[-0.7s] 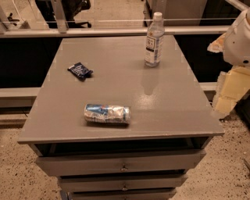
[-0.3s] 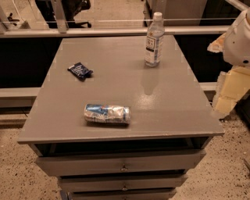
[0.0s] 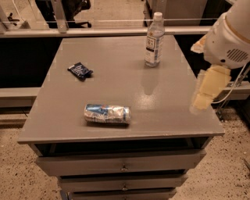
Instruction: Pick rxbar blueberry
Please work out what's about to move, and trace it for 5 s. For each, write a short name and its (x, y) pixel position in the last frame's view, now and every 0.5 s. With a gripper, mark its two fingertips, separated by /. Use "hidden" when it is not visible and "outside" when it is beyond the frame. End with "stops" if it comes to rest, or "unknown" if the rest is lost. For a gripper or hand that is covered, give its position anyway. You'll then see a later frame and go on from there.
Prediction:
robot gripper: (195, 112)/(194, 100) (139, 96)/(139, 86) (120, 90)/(120, 81) (112, 92)/(112, 83) (90, 98)/(92, 88) (81, 92)/(84, 82) (72, 86)/(77, 76) (66, 81)/(72, 71) (66, 81)/(73, 70) (69, 79)/(73, 72) (72, 78)/(74, 74)

